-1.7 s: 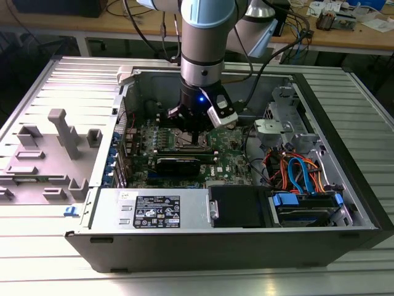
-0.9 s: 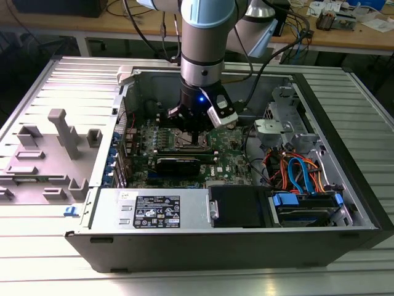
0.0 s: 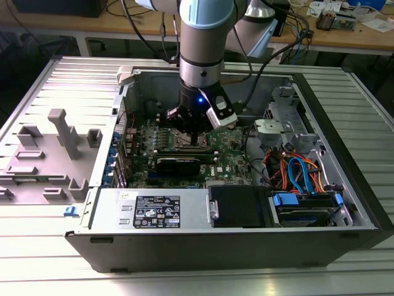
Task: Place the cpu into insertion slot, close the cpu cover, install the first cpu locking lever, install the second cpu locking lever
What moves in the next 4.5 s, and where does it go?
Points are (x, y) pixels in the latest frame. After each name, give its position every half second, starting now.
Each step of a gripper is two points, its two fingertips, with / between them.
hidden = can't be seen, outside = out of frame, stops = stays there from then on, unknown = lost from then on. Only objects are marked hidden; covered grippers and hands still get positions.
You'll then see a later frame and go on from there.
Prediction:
gripper: (193, 141)/(193, 141) (194, 141)/(193, 141) (191, 142)/(191, 142) (191, 142)/(191, 142) (191, 142)/(191, 142) (191, 142)/(190, 142) (190, 140)/(190, 140) (189, 141)/(189, 141) (184, 141)/(183, 141) (181, 141)/(181, 141)

